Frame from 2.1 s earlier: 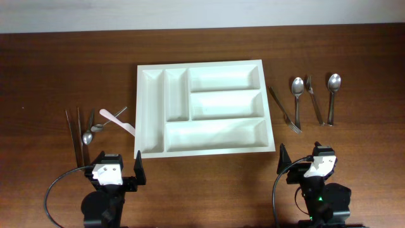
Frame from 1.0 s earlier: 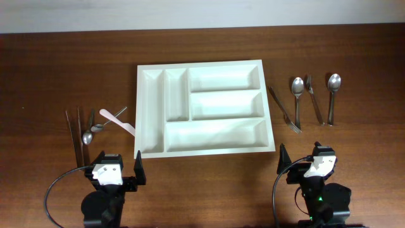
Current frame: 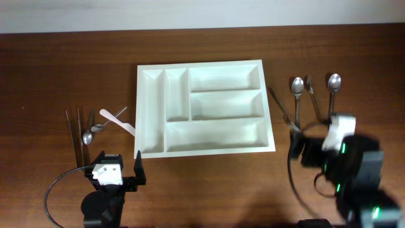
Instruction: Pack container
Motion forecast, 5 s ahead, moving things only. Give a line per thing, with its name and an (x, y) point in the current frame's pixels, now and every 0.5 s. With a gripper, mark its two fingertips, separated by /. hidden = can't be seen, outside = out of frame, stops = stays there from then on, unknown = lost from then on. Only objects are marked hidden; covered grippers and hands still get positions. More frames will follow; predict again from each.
metal fork: (285, 111) (285, 111) (285, 111) (285, 111) (285, 111) (285, 111) (286, 111) (286, 111) (287, 111) (289, 102) (293, 81)
robot's right gripper: (291, 132)/(326, 135) (284, 97)/(318, 100) (303, 92)/(335, 96) (288, 106)/(312, 107) (282, 104)/(303, 104) (275, 116)/(294, 115) (277, 118)/(291, 118) (283, 120)/(289, 120) (287, 120)/(287, 120) (289, 109)/(289, 109) (292, 90)/(292, 90)

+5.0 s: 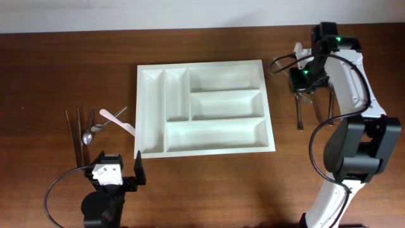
metal fork: (293, 81) (242, 89) (230, 98) (229, 105) (227, 111) stops
robot's right gripper: (292, 90)/(292, 90) (247, 96)/(247, 96) (239, 101)/(239, 101) (237, 108)/(237, 108) (234, 110)/(241, 97) (275, 78)/(302, 72) (298, 87)/(317, 87) (297, 96)/(313, 98) (288, 100)/(305, 101) (290, 100)/(304, 101) (293, 102)/(303, 103)

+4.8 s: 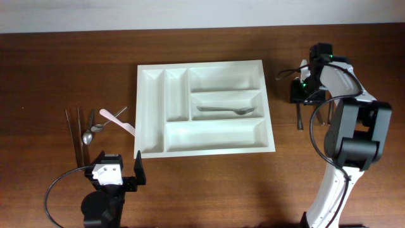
large metal spoon: (298, 102) (299, 102) (299, 102) (300, 100) (302, 90) (275, 63) (248, 60) (229, 70) (224, 77) stops
robot's right gripper: (291, 102)/(304, 104) (298, 102)/(299, 103) (298, 103)/(298, 103) (299, 102)/(300, 102) (302, 93)/(302, 93) (271, 58)/(271, 58) (240, 60)/(240, 60) (224, 70)/(224, 70) (221, 78)/(221, 78) stops

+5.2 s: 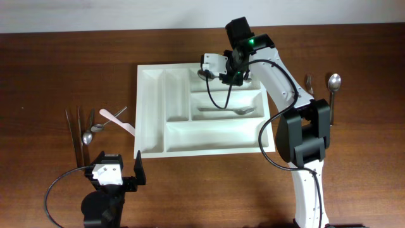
large metal spoon: (333, 98) (333, 98) (333, 98) (333, 98) (333, 98) (333, 98) (333, 98) (332, 97) (330, 97) (330, 91) (333, 80)
robot's right gripper: (221, 80)/(221, 74) (219, 83)/(233, 61) (279, 69)/(304, 67) (327, 76)/(351, 84) (328, 82)/(351, 89) (323, 89)/(343, 95) (322, 93)/(339, 98) (327, 96)/(332, 97) (329, 97)/(329, 97) (329, 97)/(329, 97) (333, 78)/(333, 78)

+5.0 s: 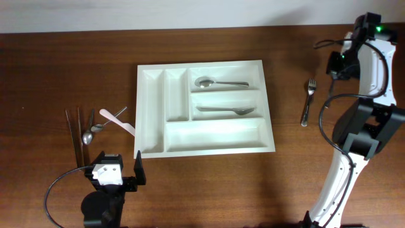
large metal spoon: (333, 79) (281, 68) (235, 72) (227, 80) (225, 84) stops
robot's right gripper: (331, 76)/(332, 76) (270, 59)/(270, 59) (230, 70)/(231, 70) (225, 86)/(225, 86) (220, 88)/(223, 70) (252, 71)/(270, 63) (297, 72)/(314, 75) (294, 91)/(309, 93) (304, 98)/(318, 101) (305, 95)/(319, 98) (310, 97)/(311, 97)

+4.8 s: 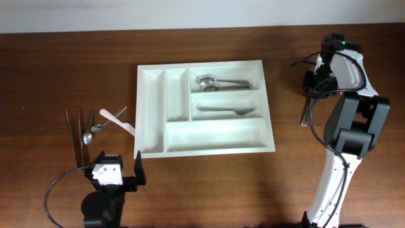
metal fork: (309, 101) (310, 101) (313, 96) (280, 94) (247, 92) (235, 94) (228, 99) (228, 103) stops
robot's right gripper: (308, 96)/(313, 98) (311, 97)/(311, 97) (314, 93)/(314, 93) (284, 69)/(284, 69) (238, 85)/(238, 85) (229, 93)/(229, 93) (224, 99)/(224, 99) (223, 111)/(221, 93) (225, 86)/(241, 67) (287, 68)/(316, 71) (302, 68)/(331, 74)

